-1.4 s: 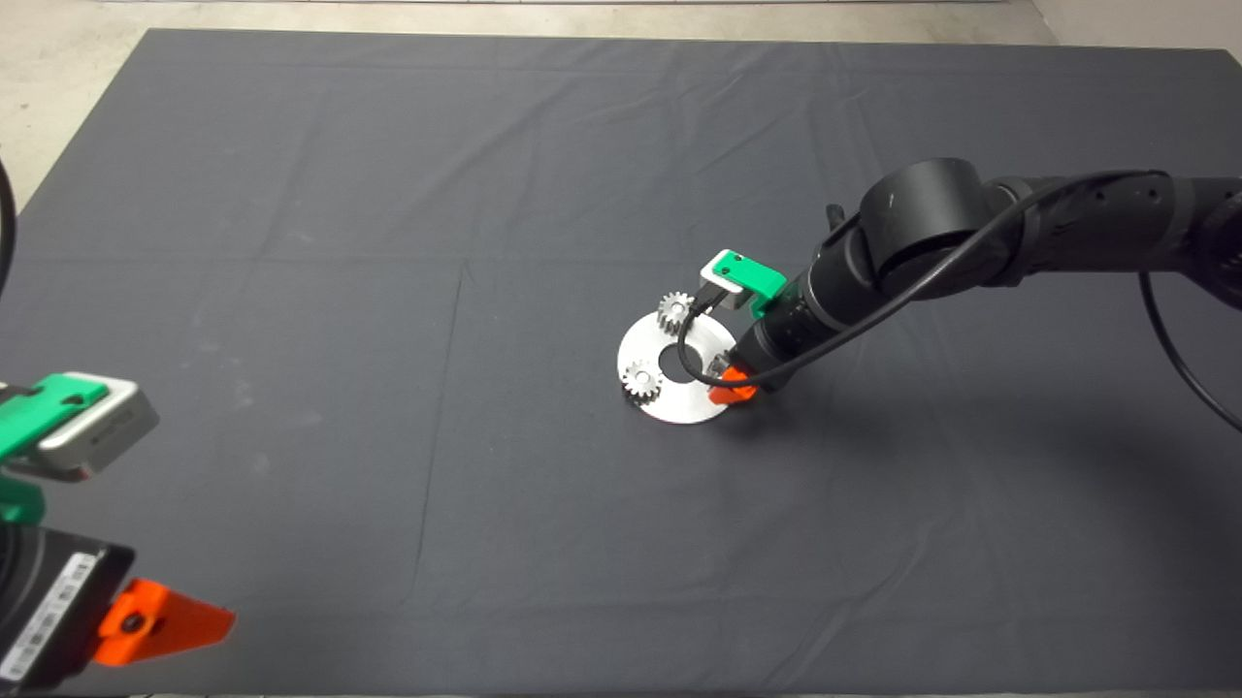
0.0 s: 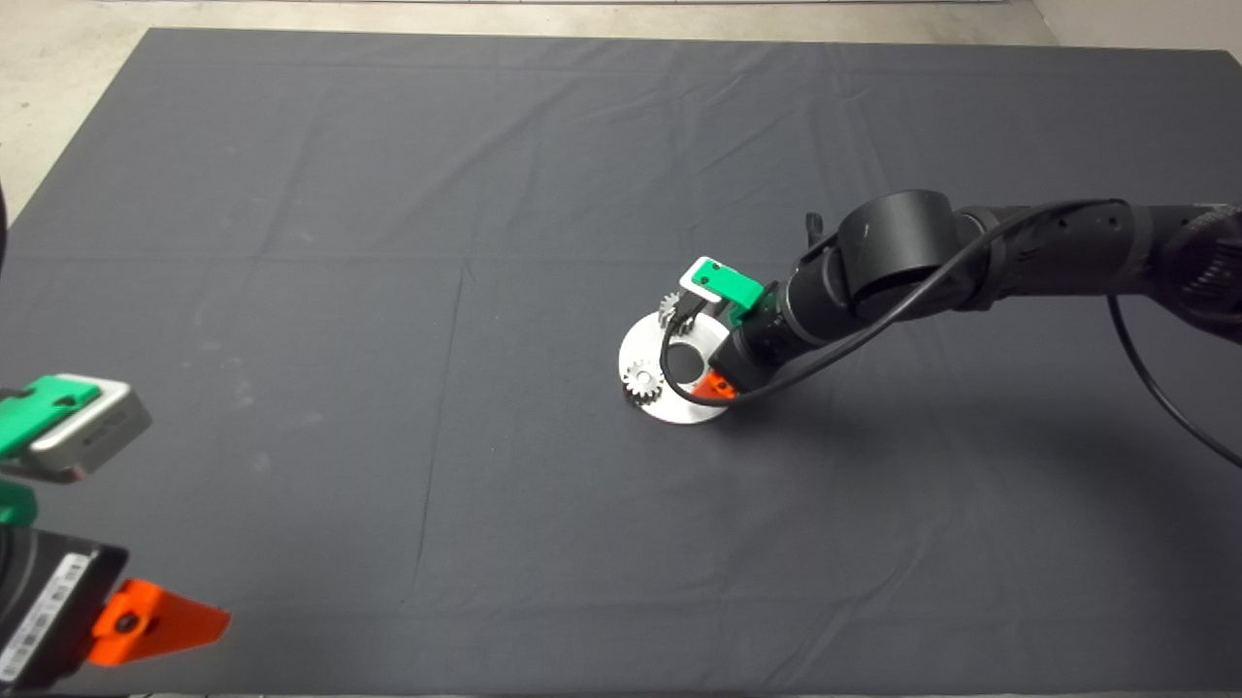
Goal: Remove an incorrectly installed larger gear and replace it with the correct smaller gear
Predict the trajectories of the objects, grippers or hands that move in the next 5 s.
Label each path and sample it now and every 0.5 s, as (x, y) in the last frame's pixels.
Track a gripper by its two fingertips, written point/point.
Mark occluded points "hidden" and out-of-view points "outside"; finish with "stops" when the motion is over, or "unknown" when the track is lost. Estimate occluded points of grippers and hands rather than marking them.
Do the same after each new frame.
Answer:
large metal gear: (728, 376) (728, 376) (728, 376) (728, 376) (728, 376) (728, 376) (731, 378) (736, 381) (744, 383) (775, 358) (829, 352)
small metal gear: (677, 312) (677, 312) (677, 312) (677, 312) (677, 312) (677, 312) (681, 315) (688, 320) (696, 324) stops
robot's right gripper: (698, 389)/(738, 339) (703, 391)/(741, 342) (712, 393)/(745, 350) (715, 402)/(744, 365) (723, 400)/(748, 368) (724, 398)/(746, 370) (722, 400)/(743, 372) (727, 406)/(747, 377) (746, 411)/(765, 381) (761, 378)/(784, 350) (836, 368)/(864, 345)

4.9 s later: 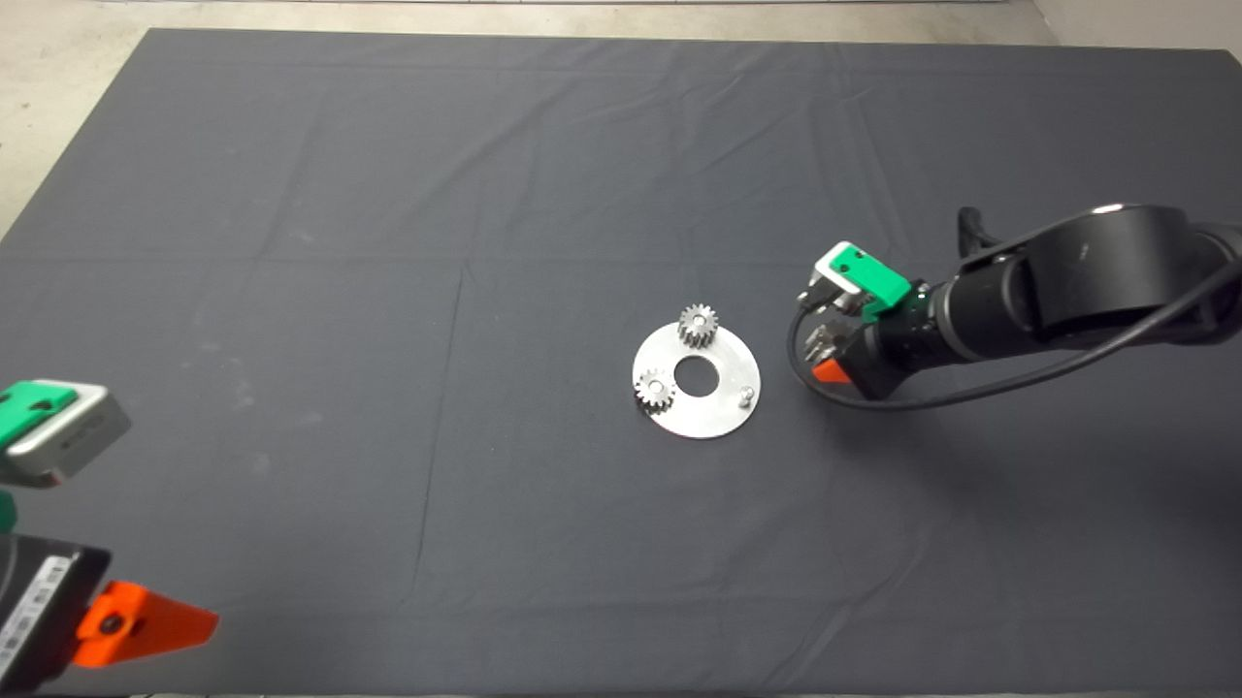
large metal gear: (829, 349) (834, 370) (840, 391) (846, 408) (853, 414) stops
robot's right gripper: (828, 368)/(855, 344) (833, 423)/(859, 402) (832, 422)/(860, 402) (835, 422)/(863, 401) (844, 419)/(877, 396) (864, 414)/(904, 387) (885, 348)/(939, 324) (854, 317)/(914, 297) (848, 303)/(907, 287) (828, 297)/(882, 284) (831, 297)/(880, 286)

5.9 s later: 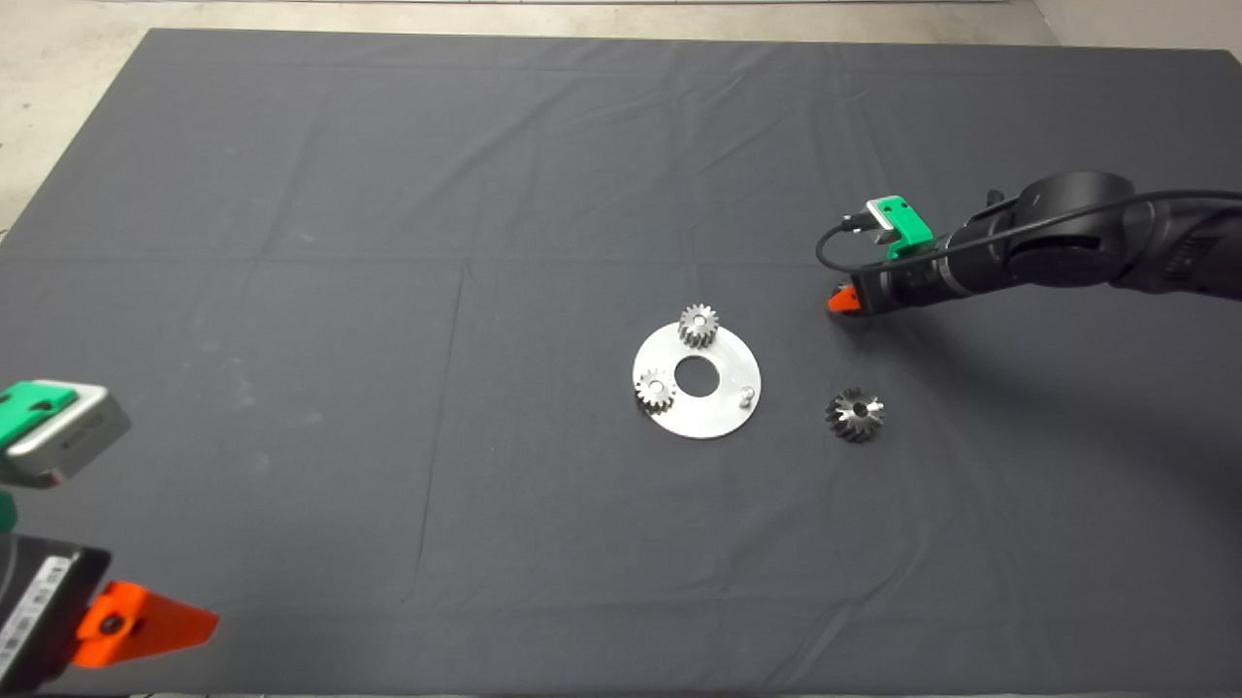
small metal gear: (852, 299) (852, 297) (849, 294) (848, 293) (848, 293) (837, 306) (810, 320) (783, 334) (758, 348) (755, 353) (756, 362)
robot's right gripper: (837, 304)/(874, 296) (844, 303)/(876, 295) (838, 295)/(865, 289) (839, 295)/(865, 289) (840, 296)/(865, 289) (824, 316)/(849, 306) (824, 335)/(849, 321) (778, 353)/(802, 337) (751, 362)/(775, 345) (746, 364)/(770, 346) (754, 377)/(777, 356)

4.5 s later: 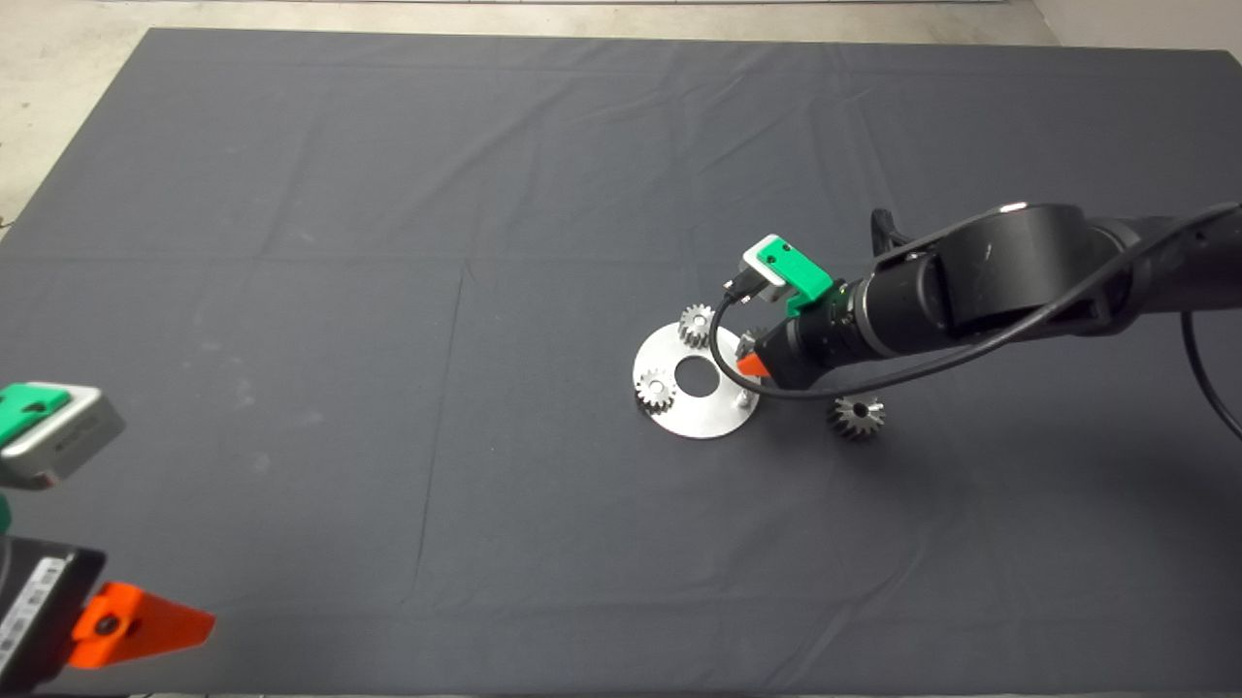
small metal gear: (755, 353) (756, 363) (757, 373) (757, 385) (755, 387) (753, 387) stops
robot's right gripper: (747, 365)/(770, 346) (755, 376)/(777, 356) (753, 381)/(776, 360) (752, 401)/(774, 380) (752, 399)/(774, 378) (745, 408)/(767, 389) (744, 399)/(766, 380) stops

